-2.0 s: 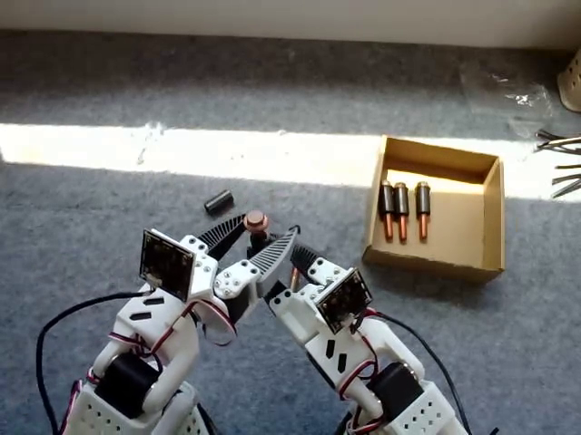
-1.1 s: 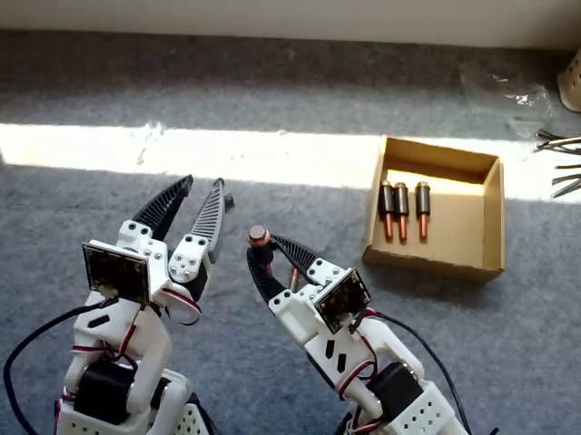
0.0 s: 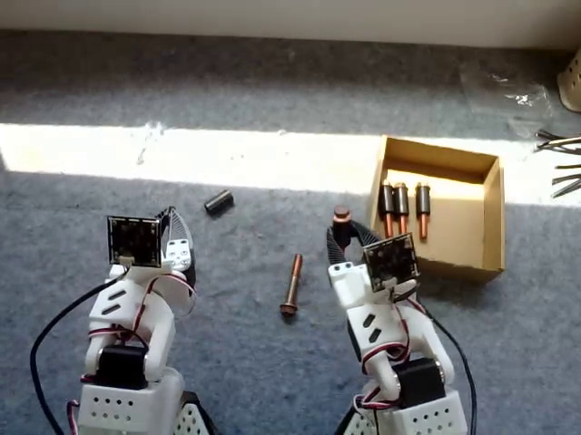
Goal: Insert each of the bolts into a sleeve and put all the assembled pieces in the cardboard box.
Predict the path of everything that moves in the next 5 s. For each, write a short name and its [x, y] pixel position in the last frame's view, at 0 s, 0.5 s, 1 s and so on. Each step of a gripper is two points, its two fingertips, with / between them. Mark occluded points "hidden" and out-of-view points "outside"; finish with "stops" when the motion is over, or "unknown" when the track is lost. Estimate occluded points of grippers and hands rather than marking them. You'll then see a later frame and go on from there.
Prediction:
copper bolt: [342, 230] [390, 205] [409, 208] [427, 211] [442, 215] [443, 225] hidden hidden [436, 220] stops
black sleeve: [342, 233] [389, 208] [409, 207] [428, 206] [443, 205] hidden hidden hidden [434, 211] stops
left gripper: [169, 208]/[173, 208] [167, 208]/[171, 208] [152, 214]/[156, 213] [138, 219]/[142, 218] [126, 223]/[131, 222] [128, 226]/[133, 225] [128, 226]/[133, 225] [128, 226]/[133, 225] [137, 226]/[142, 225] [123, 227]/[128, 227] [108, 231]/[113, 230]
right gripper: [330, 227]/[351, 221] [375, 203]/[400, 199] [396, 204]/[419, 202] [416, 206]/[438, 205] [433, 208]/[453, 208] [434, 215]/[455, 216] [419, 198]/[443, 197] [405, 181]/[431, 178] [322, 157]/[351, 147] [259, 185]/[287, 174] [221, 189]/[248, 188]

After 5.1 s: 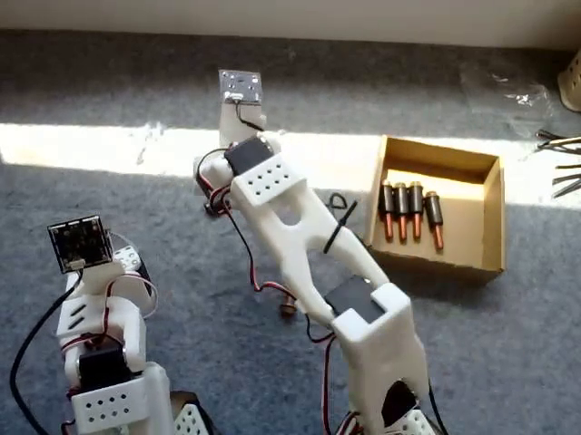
black sleeve: [219, 202] [219, 202] [219, 202] [219, 202] [219, 202] hidden hidden hidden [202, 198] [195, 193] [195, 193]
right gripper: [213, 190]/[241, 190] [213, 196]/[238, 202] [210, 197]/[236, 204] [210, 196]/[234, 207] [206, 194]/[229, 210] [202, 195]/[224, 212] [201, 195]/[222, 213] [203, 192]/[222, 211] [205, 187]/[225, 205] [201, 187]/[224, 201] [193, 192]/[217, 203]

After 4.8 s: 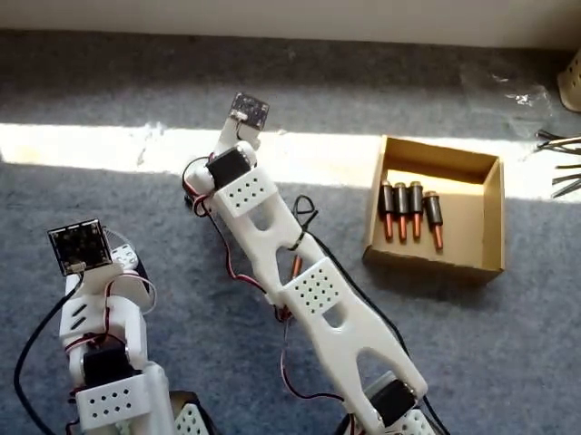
black sleeve: [195, 193] hidden hidden hidden [202, 211] hidden hidden hidden hidden hidden hidden
right gripper: [195, 191]/[219, 203] [189, 192]/[214, 203] [185, 192]/[213, 200] [188, 198]/[213, 206] [192, 204]/[214, 212] [207, 208]/[227, 208] [222, 210]/[241, 201] [231, 209]/[248, 197] [236, 209]/[253, 196] [242, 209]/[258, 195] [245, 208]/[261, 195]

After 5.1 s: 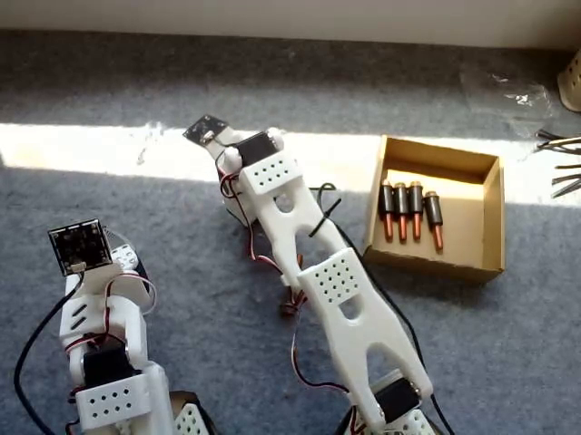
black sleeve: hidden hidden hidden hidden hidden [312, 215] [345, 234] [346, 253] [355, 259] [358, 257] [362, 256]
left gripper: [101, 227]/[105, 227] [101, 227]/[105, 227] [99, 223]/[103, 222] [122, 226]/[126, 226] [144, 230]/[149, 230] [167, 234]/[172, 234] [191, 235]/[196, 236] [220, 227]/[225, 229] [244, 241]/[250, 244] [257, 256]/[268, 259] [271, 272]/[286, 274]
right gripper: [245, 208]/[261, 195] [248, 207]/[264, 193] [241, 182]/[259, 169] [260, 198]/[279, 183] [279, 213]/[300, 198] [301, 229]/[324, 213] [330, 247]/[355, 232] [332, 260]/[355, 248] [340, 262]/[366, 255] [344, 260]/[369, 254] [348, 258]/[373, 254]

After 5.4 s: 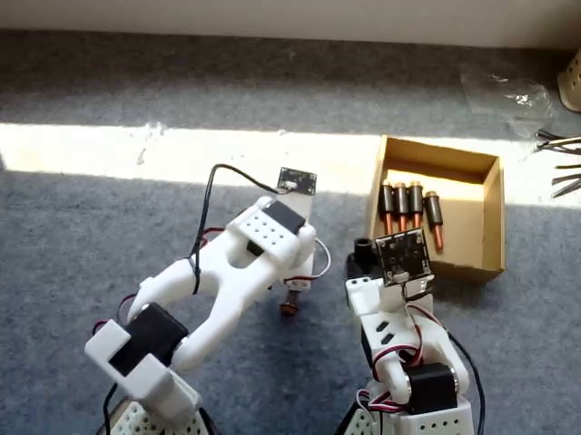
copper bolt: [293, 285] [297, 286] [297, 286] [294, 286] [291, 285] [290, 285] [289, 287] [286, 288] hidden [233, 238] [230, 241]
left gripper: [281, 284]/[300, 286] [288, 285]/[306, 289] [291, 286]/[307, 290] [287, 286]/[302, 290] [284, 286]/[297, 291] [282, 287]/[295, 292] [281, 290]/[293, 295] [259, 280]/[269, 289] [229, 256]/[234, 266] [217, 236]/[216, 246] [215, 236]/[213, 247]

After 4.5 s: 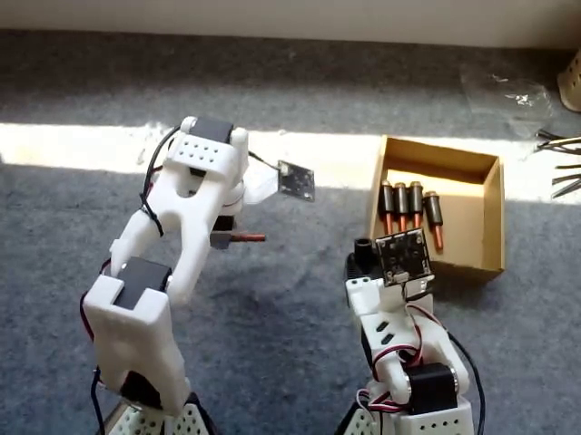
copper bolt: [233, 238] [230, 241] [227, 243] [226, 244] [226, 244] [226, 244] [226, 244] [226, 244] [226, 244] [226, 244] [221, 247]
left gripper: [217, 236]/[216, 246] [215, 236]/[213, 247] [212, 236]/[211, 249] [205, 231]/[210, 242] [195, 223]/[211, 228] [198, 236]/[214, 236] [199, 244]/[215, 238] [201, 248]/[228, 232] [203, 252]/[244, 224] [200, 251]/[238, 226] [204, 246]/[222, 234]

